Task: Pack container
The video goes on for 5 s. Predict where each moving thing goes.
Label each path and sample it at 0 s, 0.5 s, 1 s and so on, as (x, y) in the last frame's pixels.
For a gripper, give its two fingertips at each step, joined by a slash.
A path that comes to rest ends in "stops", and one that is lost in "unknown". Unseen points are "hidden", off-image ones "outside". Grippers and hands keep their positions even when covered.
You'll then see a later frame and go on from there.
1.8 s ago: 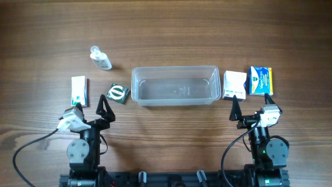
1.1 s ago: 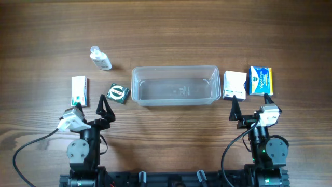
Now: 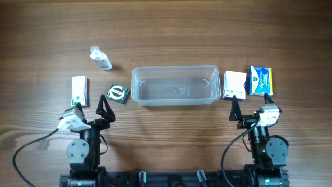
white box with dark blue side: (234, 86) (234, 86) (234, 86) (234, 86) (234, 86) (234, 86) (234, 86) (239, 80) (223, 74) (209, 81) (206, 84)
robot's right gripper: (236, 96)/(264, 94) (236, 96)/(264, 94) (235, 96)/(264, 94) (229, 98)/(251, 92) (238, 64)/(265, 69) (230, 75)/(253, 81) (226, 85)/(247, 90) (230, 88)/(246, 93) (218, 68)/(237, 69) (200, 84)/(217, 85) (197, 80)/(214, 81)

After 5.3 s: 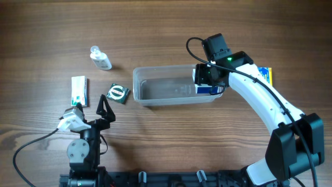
clear plastic container: (178, 85) (180, 83) (182, 83) (182, 83) stops
white box with dark blue side: (206, 82) (209, 78) (211, 76) (211, 75) (211, 75) (209, 77) (206, 81) stops
robot's right gripper: (198, 77)/(216, 79) (201, 75)/(219, 76) (203, 72)/(221, 73) (204, 69)/(221, 69) (203, 70)/(222, 70) (202, 73)/(220, 73) (206, 71)/(228, 70) (211, 70)/(211, 70) (200, 81)/(200, 81) (195, 79)/(196, 79) (195, 82)/(195, 82)

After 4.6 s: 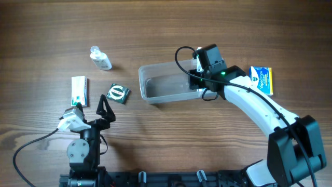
blue and yellow VapoDrops box: (261, 81) (261, 81) (261, 81) (261, 81) (261, 81) (261, 81) (261, 81) (261, 81) (261, 81) (250, 78) (225, 70)
robot's right gripper: (193, 78)/(193, 78) (197, 82)/(197, 82) (194, 66)/(196, 66) (233, 68)/(233, 68) (229, 81)/(229, 81) (237, 64)/(253, 70) (259, 67)/(285, 69) (254, 76)/(278, 74) (251, 81)/(273, 79) (253, 78)/(270, 83) (211, 71)/(230, 71)

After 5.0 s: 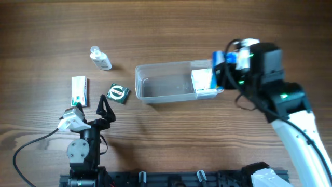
clear plastic container: (179, 82) (179, 82) (181, 82) (182, 82) (183, 82) (184, 82) (185, 82) stops
white box with dark blue side: (204, 82) (204, 82) (205, 82) (206, 83) (207, 83) (207, 83) (209, 83) stops
blue and yellow VapoDrops box: (226, 70) (201, 75) (186, 81) (186, 85) (186, 86) (187, 86) (189, 86) stops
robot's left gripper: (80, 103)/(102, 96) (80, 103)/(102, 96) (80, 103)/(102, 96) (80, 103)/(102, 96) (80, 103)/(102, 96) (80, 103)/(102, 96) (80, 103)/(102, 96) (80, 103)/(102, 96) (80, 103)/(102, 96) (93, 102)/(115, 99) (61, 97)/(88, 84)
robot's right gripper: (216, 69)/(235, 70) (183, 74)/(200, 74) (176, 83)/(193, 82) (176, 84)/(198, 82) (178, 77)/(178, 77) (172, 85)/(172, 85) (176, 86)/(179, 86) (176, 58)/(189, 56) (240, 63)/(273, 69) (233, 64)/(267, 70) (215, 61)/(247, 65)

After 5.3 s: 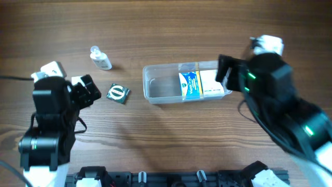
slim white and green box: (79, 91) (79, 91) (79, 91) (79, 91) (79, 91) (80, 91) (80, 92) (81, 92) (75, 81) (121, 91) (126, 121)
robot's left gripper: (60, 90)/(89, 77) (73, 93)/(100, 82) (75, 95)/(102, 87) (61, 97)/(85, 87) (66, 90)/(89, 83) (74, 93)/(91, 89) (77, 93)/(93, 89) (80, 97)/(91, 94) (70, 82)/(78, 79) (104, 51)/(117, 53) (147, 63)/(160, 70)
robot's right gripper: (224, 57)/(257, 63) (269, 84)/(303, 90) (267, 89)/(302, 95) stops

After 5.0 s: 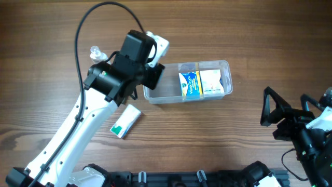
slim white and green box: (126, 121) (122, 124) (122, 124) (122, 124) (122, 124) (122, 122) (124, 118) (128, 105) (134, 81) stops
robot's left gripper: (147, 63)/(160, 70) (121, 101)/(137, 102) (113, 119)/(139, 116) (112, 121)/(135, 119) (113, 123)/(136, 121) (116, 123)/(138, 118) (122, 124)/(132, 121) (123, 98)/(135, 97) (145, 67)/(157, 73) (120, 76)/(136, 73) (124, 75)/(140, 68)

